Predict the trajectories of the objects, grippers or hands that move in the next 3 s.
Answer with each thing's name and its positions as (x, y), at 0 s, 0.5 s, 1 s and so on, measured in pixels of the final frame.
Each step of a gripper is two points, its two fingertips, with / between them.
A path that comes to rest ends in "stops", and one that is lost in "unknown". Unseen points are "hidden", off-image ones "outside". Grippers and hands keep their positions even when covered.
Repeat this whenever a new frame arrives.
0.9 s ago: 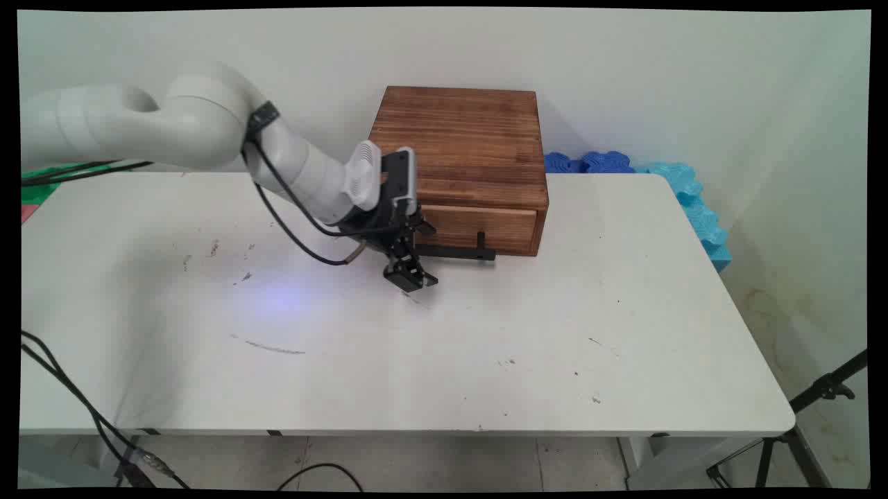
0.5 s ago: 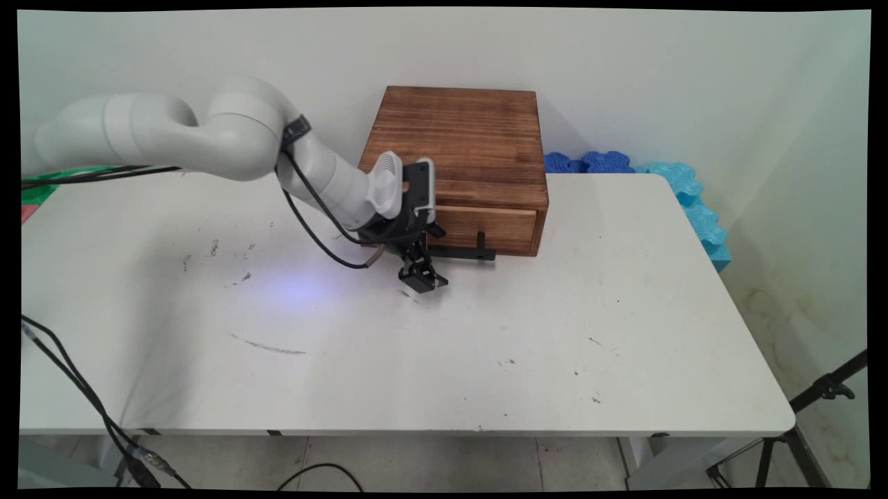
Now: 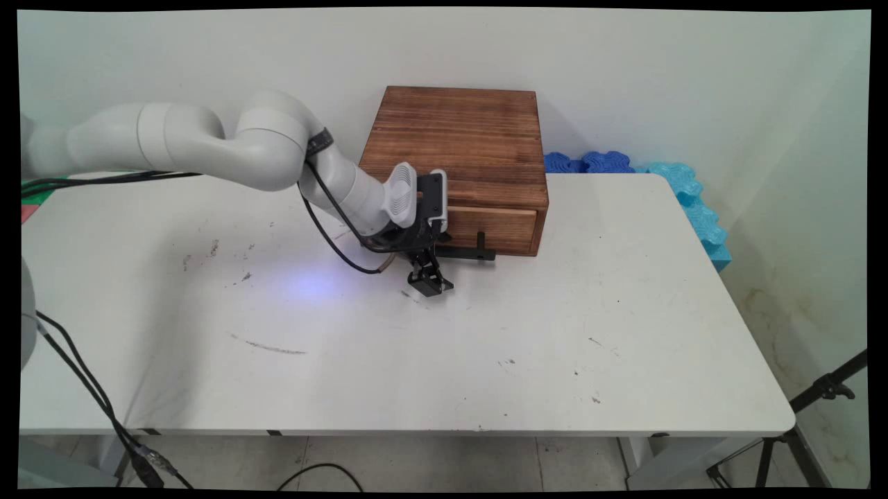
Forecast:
wooden drawer with black handle: (452, 183) (452, 183) (451, 197) (449, 215) (448, 237) (446, 256) (445, 275)
blue box: hidden hidden hidden (456, 222) (455, 245) (453, 264) (451, 283)
yellow and red snack packet: hidden hidden hidden hidden (401, 227) (398, 246) (394, 264)
orange and dark snack packet: hidden hidden hidden hidden (457, 208) (456, 224) (454, 240)
robot gripper: (451, 238)/(452, 287) (452, 245)/(454, 293) (450, 263)/(453, 314) (447, 286)/(451, 340) (443, 316)/(448, 374) (439, 342)/(444, 405) (434, 365)/(441, 432)

